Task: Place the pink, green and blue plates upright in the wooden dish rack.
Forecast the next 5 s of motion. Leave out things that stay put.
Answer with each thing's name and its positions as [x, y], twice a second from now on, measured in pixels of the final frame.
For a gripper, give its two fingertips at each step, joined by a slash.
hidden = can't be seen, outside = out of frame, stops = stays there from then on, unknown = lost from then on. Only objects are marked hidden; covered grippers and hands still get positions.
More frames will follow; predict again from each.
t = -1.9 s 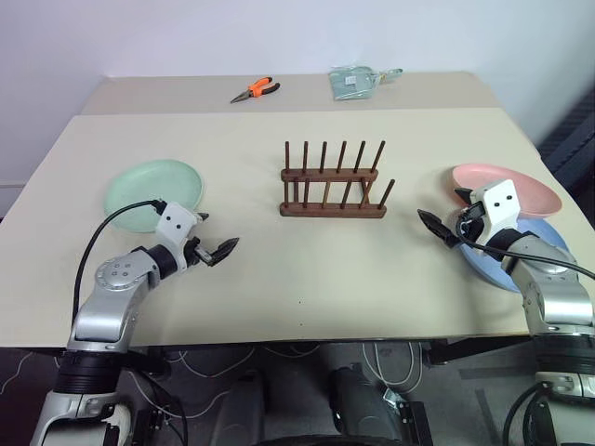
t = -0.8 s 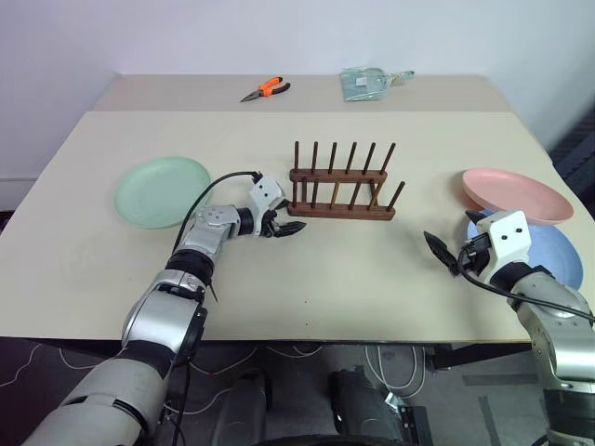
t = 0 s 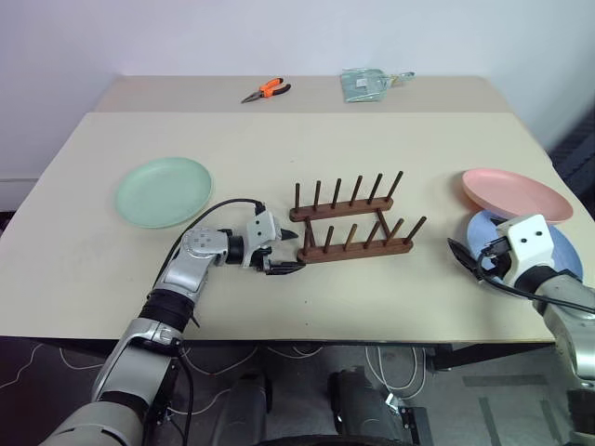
wooden dish rack: [352, 223] [352, 223] [348, 212] [346, 199] [344, 190] [345, 190] [345, 190] [343, 189] [342, 189] [346, 189] [351, 189]
pink plate: [517, 196] [516, 197] [508, 195] [507, 189] [516, 177] [497, 177] [489, 178] [505, 145] [504, 109] [460, 116] [416, 123]
green plate: [164, 192] [165, 193] [161, 196] [157, 197] [152, 198] [153, 198] [153, 198] [151, 199] [151, 198] [155, 196] [159, 194]
blue plate: [524, 256] [524, 256] [515, 254] [512, 251] [509, 249] [508, 247] [508, 248] [507, 247] [508, 246] [513, 249] [518, 253]
left gripper: [299, 236]/[306, 265] [306, 261]/[309, 275] [308, 247]/[311, 255] [308, 230]/[311, 237] [308, 218]/[312, 226] [307, 223]/[310, 231] [308, 223]/[311, 231] [305, 223]/[308, 230] [296, 218]/[301, 225] [284, 214]/[288, 220] [272, 210]/[276, 216]
right gripper: [447, 238]/[490, 218] [409, 256]/[425, 247] [411, 245]/[416, 238] [464, 226]/[470, 214] [505, 213]/[510, 202] [498, 211]/[501, 201] [498, 200]/[501, 186] [492, 194]/[495, 188] [478, 168]/[481, 163] [448, 164]/[452, 159] [417, 160]/[423, 156]

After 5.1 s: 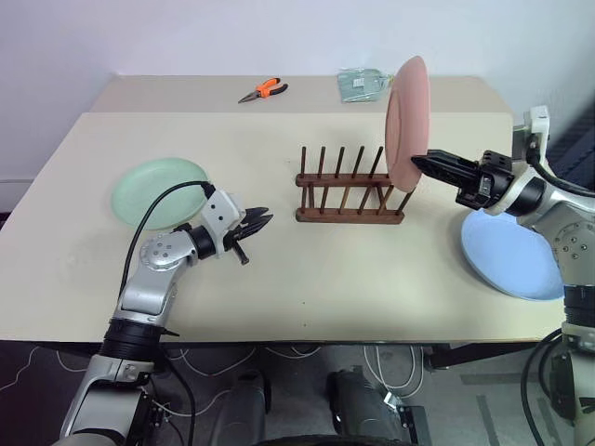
pink plate: [407, 125] [416, 150] [408, 159] [418, 162] [413, 160] [412, 159] [409, 158] [416, 160] [409, 159] stops
green plate: [160, 193] [161, 193] [158, 193] [165, 189] [170, 188] [223, 149] [274, 128] [364, 82] [377, 116] [368, 127] [366, 153]
left gripper: [270, 209]/[273, 215] [271, 210]/[275, 216] [179, 173]/[211, 178] [136, 204]/[139, 194] [136, 205]/[134, 200] [134, 136]/[149, 126] [126, 80]/[163, 66] [158, 130]/[201, 131] [258, 192]/[287, 220] [271, 203]/[297, 232] [272, 204]/[298, 234]
right gripper: [411, 159]/[417, 155] [416, 168]/[433, 158] [452, 114]/[496, 74] [281, 255]/[294, 203] [300, 240]/[318, 192] [307, 211]/[318, 176] [307, 187]/[313, 167] [347, 134]/[368, 136] [356, 147]/[363, 147] [351, 151]/[360, 151] [391, 135]/[438, 127]

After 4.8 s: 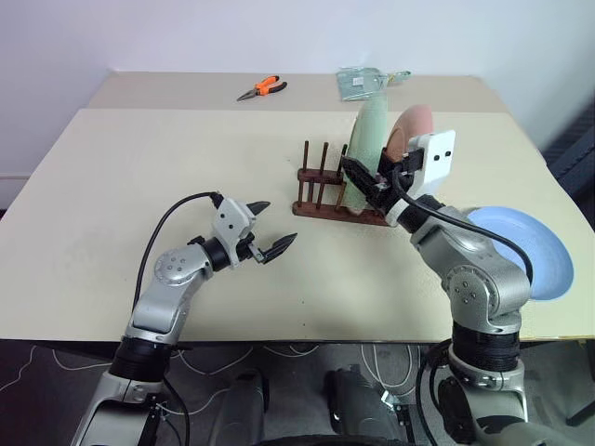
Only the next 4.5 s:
pink plate: [406, 161] [410, 162] [405, 160] [399, 159] [401, 159] [399, 159] [397, 158] stops
green plate: [365, 151] [367, 155] [360, 155] [354, 154] [356, 154] [354, 154] stops
blue plate: [516, 253] [521, 256] [516, 252] [520, 217] [458, 82] [347, 53] [306, 112] [306, 146] stops
left gripper: [271, 203]/[297, 233] [274, 205]/[299, 236] [281, 207]/[305, 239] [280, 206]/[304, 238] [251, 186]/[280, 214] [234, 181]/[265, 206] [241, 193]/[270, 220] [245, 201]/[272, 229] [232, 209]/[259, 236] [220, 216]/[247, 243]
right gripper: [341, 157]/[380, 149] [467, 101]/[524, 94] [472, 184]/[513, 176] [458, 220]/[475, 214] [442, 79]/[451, 77] [353, 19]/[360, 17] [309, 62]/[314, 59] [315, 91]/[326, 87] [370, 149]/[388, 139] [426, 206]/[450, 192]

